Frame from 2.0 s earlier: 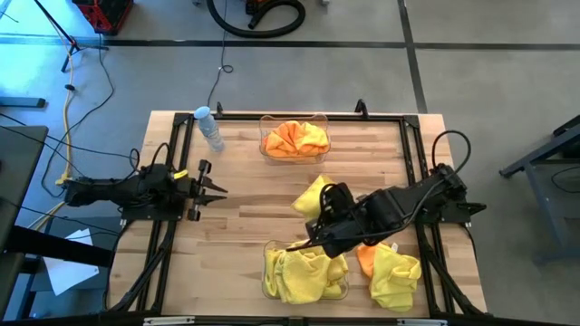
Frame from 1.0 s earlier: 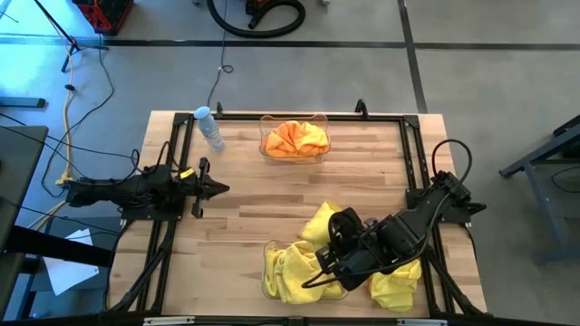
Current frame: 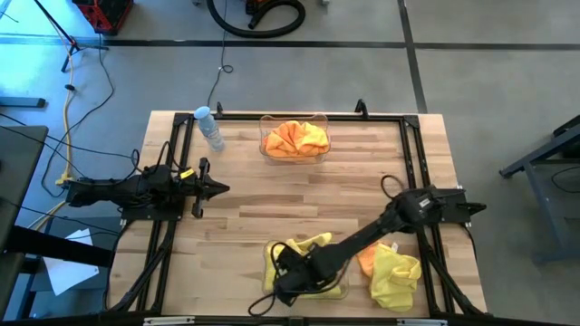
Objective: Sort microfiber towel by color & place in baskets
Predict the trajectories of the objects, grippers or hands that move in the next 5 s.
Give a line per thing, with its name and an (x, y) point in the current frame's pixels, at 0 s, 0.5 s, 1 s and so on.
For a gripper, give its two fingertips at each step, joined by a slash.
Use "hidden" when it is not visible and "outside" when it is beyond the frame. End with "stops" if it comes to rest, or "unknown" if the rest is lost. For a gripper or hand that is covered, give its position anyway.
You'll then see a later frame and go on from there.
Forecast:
robot's right gripper: (294, 274)/(294, 274) (293, 278)/(295, 275) (294, 282)/(303, 273) (284, 265)/(293, 257) (284, 267)/(292, 262) (287, 272)/(295, 268) (325, 272)/(325, 271) (358, 276)/(358, 276) (392, 277)/(393, 276) (395, 279)/(397, 270) (399, 283)/(399, 282)

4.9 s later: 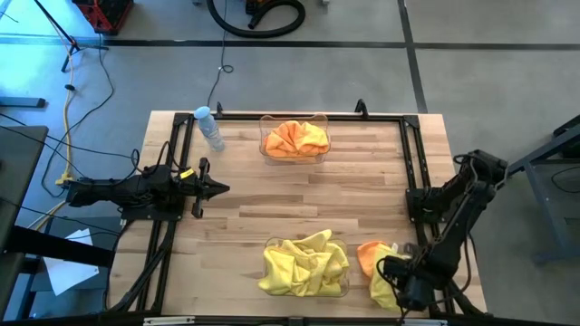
yellow microfiber towel: (393, 277) (382, 277) (347, 256) (326, 263) (318, 260) (326, 252) (320, 265) (310, 274) (308, 273) stops
robot's right gripper: (401, 283)/(402, 279) (369, 276)/(369, 275) (363, 242)/(363, 242) (334, 243)/(334, 243) (313, 243)/(313, 243) (355, 226)/(355, 226) (308, 264)/(308, 264) (336, 243)/(336, 243) (310, 275)/(310, 275) (314, 274)/(314, 274) (306, 282)/(310, 275)

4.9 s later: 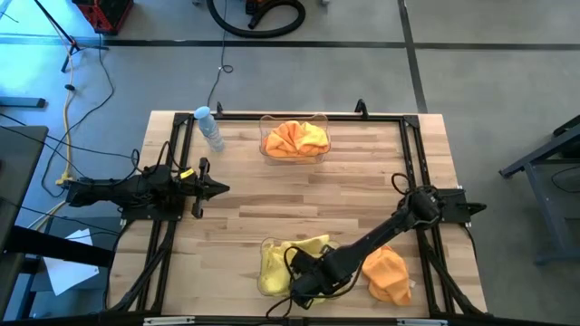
orange microfiber towel: (384, 273) (384, 273) (384, 273) (384, 273) (384, 273) (384, 273) (384, 273) (384, 273) (384, 273) (383, 264) (370, 234)
robot's right gripper: (307, 281)/(311, 276) (294, 279)/(300, 269) (276, 270)/(279, 261) (277, 270)/(281, 261) (285, 272)/(291, 263) (323, 270)/(331, 253) (348, 285)/(357, 267) (386, 267)/(400, 258) (389, 272)/(403, 266) (389, 271)/(391, 271) (387, 236)/(387, 236)

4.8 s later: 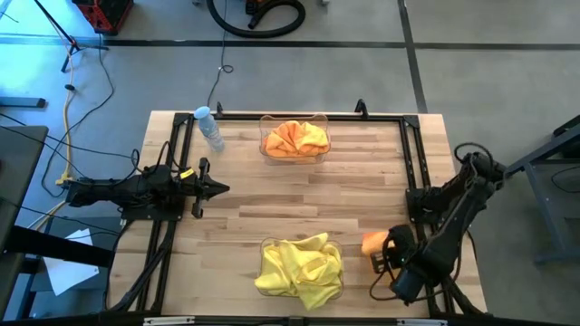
orange microfiber towel: (384, 252) (350, 206) (315, 161) (288, 126) (290, 131) (292, 136) stops
robot's right gripper: (392, 255)/(392, 255) (368, 212)/(368, 212) (321, 170)/(321, 170) (297, 124)/(297, 124) (292, 139)/(292, 139) (294, 147)/(294, 147) (291, 134)/(297, 129) (285, 136)/(291, 132) (287, 144)/(292, 141) (287, 139)/(292, 136) (298, 148)/(302, 146)

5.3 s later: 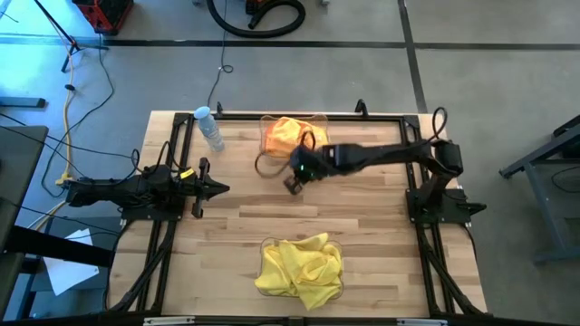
robot's right gripper: (295, 171)/(295, 170) (294, 198)/(294, 198) (327, 202)/(327, 202) (350, 200)/(350, 200) (361, 193)/(361, 193) stops

